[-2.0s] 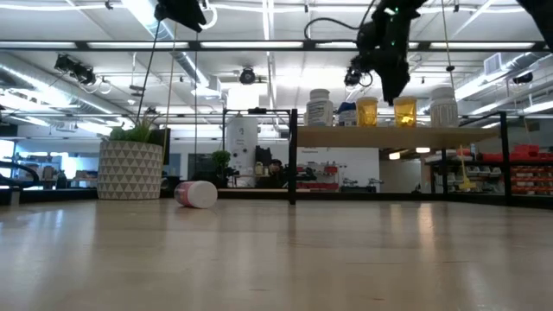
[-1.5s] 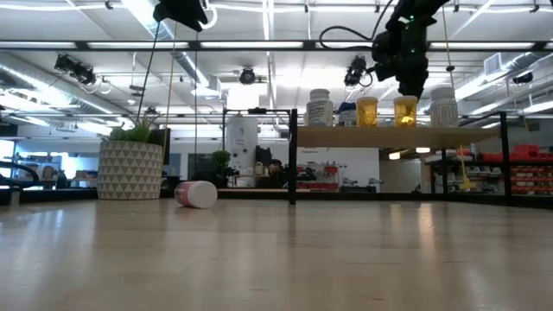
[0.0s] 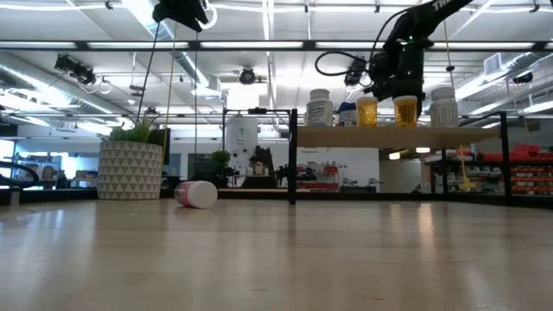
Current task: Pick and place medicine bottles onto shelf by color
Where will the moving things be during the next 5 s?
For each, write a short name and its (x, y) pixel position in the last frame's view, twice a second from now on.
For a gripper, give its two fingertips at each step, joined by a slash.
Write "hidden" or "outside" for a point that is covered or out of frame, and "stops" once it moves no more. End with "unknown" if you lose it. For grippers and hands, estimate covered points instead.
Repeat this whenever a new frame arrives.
small white medicine bottle: (400, 126) (400, 126) (400, 126) (398, 96) (369, 43) (347, 18) hidden hidden hidden hidden hidden
robot's left gripper: (201, 32)/(207, 24) (199, 34)/(204, 26) (199, 34)/(204, 26) (202, 31)/(208, 24) outside outside outside outside outside stops
robot's right gripper: (404, 130)/(406, 135) (406, 132)/(407, 135) (412, 131)/(414, 134) (420, 104)/(424, 104) (380, 50)/(387, 53) (356, 20)/(363, 29) outside/(338, 4) outside outside outside outside

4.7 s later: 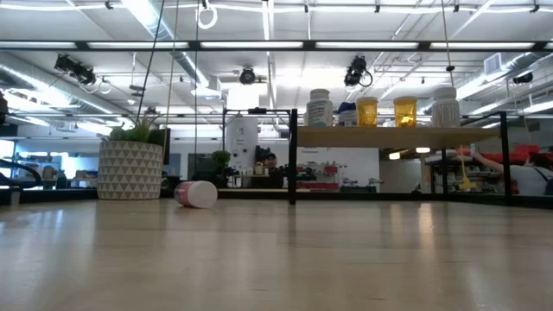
small white medicine bottle: hidden (347, 12) (374, 37) (391, 80) (394, 111) (396, 118) stops
robot's left gripper: outside outside outside outside outside outside outside outside outside outside (224, 30)/(219, 20)
robot's right gripper: outside outside (374, 25)/(387, 31) (390, 70)/(404, 71) (390, 105)/(405, 105) (388, 107)/(403, 107) (389, 107)/(404, 107) (389, 107)/(405, 107) (388, 111)/(404, 112) (383, 111)/(405, 112) (380, 91)/(402, 95)

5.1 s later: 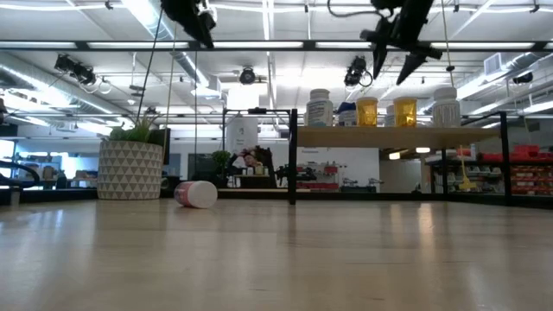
pink medicine bottle with white cap: (195, 194) (195, 194) (195, 194) (195, 194) (192, 194) (239, 118) (286, 42) (308, 11) (310, 6) stops
robot's left gripper: (212, 45)/(204, 36) (213, 102)/(198, 91) (223, 123)/(202, 113) (198, 171)/(169, 169) (200, 197)/(168, 198) (205, 183)/(192, 184) (286, 62)/(286, 50) (307, 22)/(309, 7) (313, 16)/outside (321, 6)/outside (319, 9)/outside
robot's right gripper: (375, 80)/(397, 85) (366, 38)/(384, 50) outside/(376, 18) outside/(370, 5) outside/(371, 5) outside/(370, 5) outside outside outside/(336, 4) outside/(332, 5) outside/(332, 2)

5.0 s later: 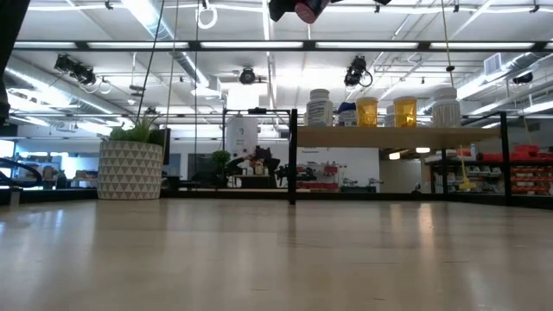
pink medicine bottle with white cap: (313, 3) (313, 3) (323, 9) (380, 47) (417, 66) (426, 86) (422, 99) (425, 112) (428, 117) stops
robot's left gripper: (319, 9)/outside (319, 10)/outside (310, 6)/outside (272, 3)/outside outside outside outside stops
robot's right gripper: outside/(332, 2) outside outside/(334, 4) (375, 38)/(388, 45) (408, 61)/(423, 62) (417, 80)/(433, 78) (410, 96)/(426, 95) (418, 113)/(434, 111) (418, 113)/(435, 111) (419, 113)/(435, 112) (422, 118)/(439, 116)

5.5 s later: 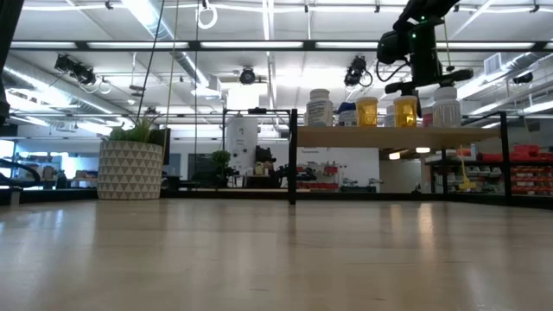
robot's left gripper: outside outside outside outside outside outside outside outside (194, 26)/(194, 25) (162, 40)/(162, 40) (156, 60)/(156, 59)
robot's right gripper: (421, 118)/(438, 116) (416, 118)/(436, 116) (412, 117)/(432, 114) (417, 95)/(438, 94) (385, 63)/(403, 69) (382, 17)/(396, 27) (407, 19)/(409, 22) (417, 36)/(417, 37) (413, 63)/(413, 63) (433, 72)/(433, 72) (431, 96)/(431, 96)

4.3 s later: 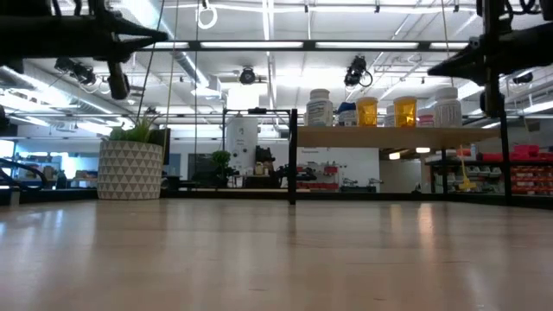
robot's left gripper: (170, 36)/(170, 36) (156, 54)/(156, 54) (155, 59)/(154, 57) (155, 75)/(155, 75) (152, 99)/(151, 98) stops
robot's right gripper: (426, 72)/(427, 72) (434, 81)/(434, 81) (426, 95)/(426, 95) (438, 69)/(438, 69) (437, 55)/(436, 55) outside outside stops

